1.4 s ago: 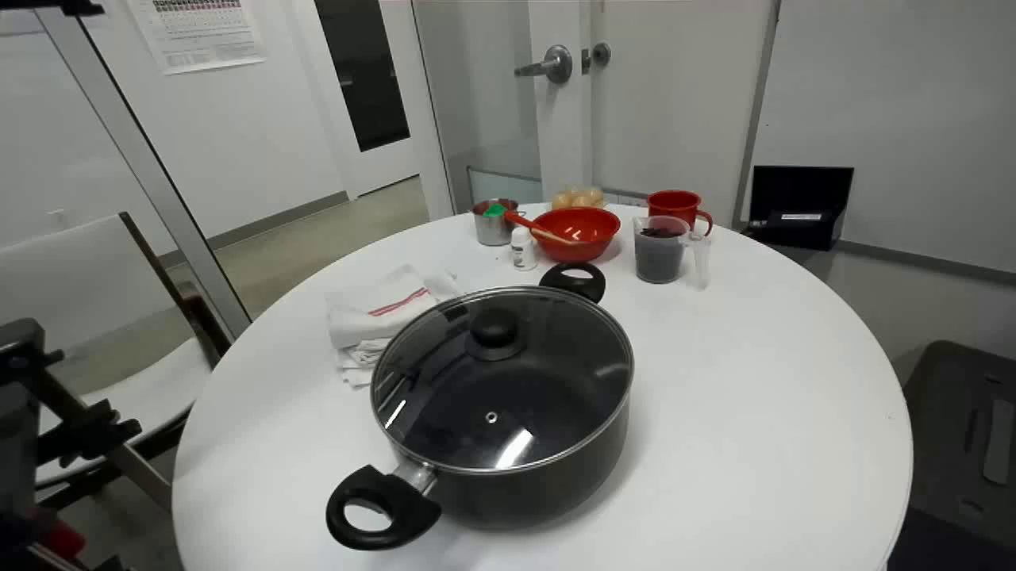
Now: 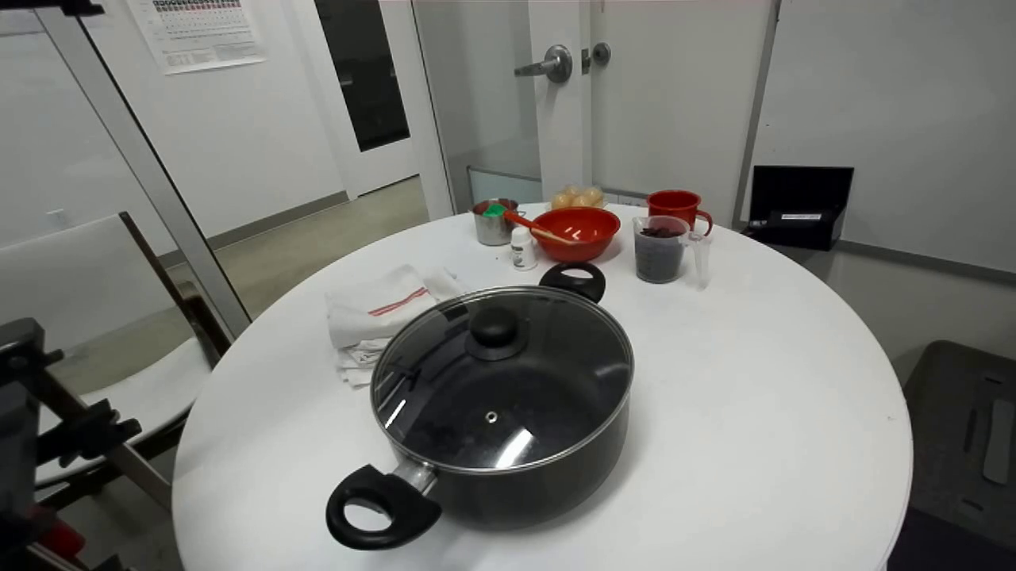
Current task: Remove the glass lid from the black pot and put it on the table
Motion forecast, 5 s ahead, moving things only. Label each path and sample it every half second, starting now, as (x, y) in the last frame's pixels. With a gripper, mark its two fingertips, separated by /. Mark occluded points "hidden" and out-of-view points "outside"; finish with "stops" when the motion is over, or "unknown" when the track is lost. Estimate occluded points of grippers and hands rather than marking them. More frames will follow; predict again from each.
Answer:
gripper: outside outside/(42, 3) (168, 134)/(213, 112) (258, 228)/(315, 194) (349, 267)/(395, 228) (403, 304)/(445, 260) (426, 347)/(471, 298) (446, 358)/(491, 307) (465, 360)/(499, 321) (477, 349)/(501, 321) (478, 335)/(501, 306)

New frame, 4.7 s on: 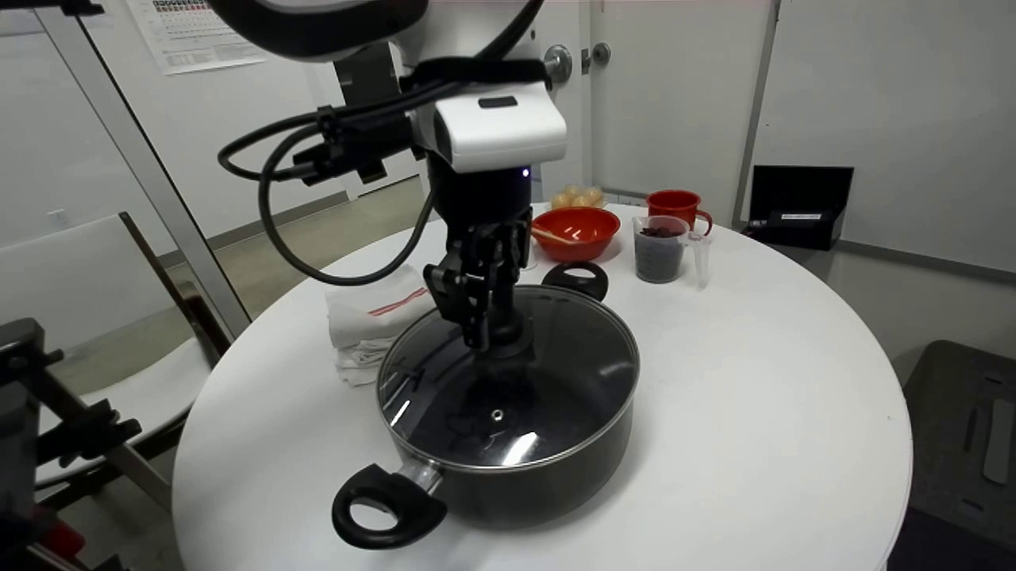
glass lid with black knob: (508, 374) (502, 349) (484, 277) (452, 199) (415, 165) (388, 162) (403, 203) (409, 242) (403, 261) (396, 271) (395, 276)
gripper: (479, 348)/(502, 320) (471, 322)/(495, 292) (454, 254)/(471, 228) (432, 167)/(435, 154) (388, 126)/(383, 125) (381, 134)/(371, 139) (404, 181)/(389, 184) (413, 223)/(397, 225) (405, 243)/(386, 243) (400, 255)/(379, 252) (403, 260)/(381, 257)

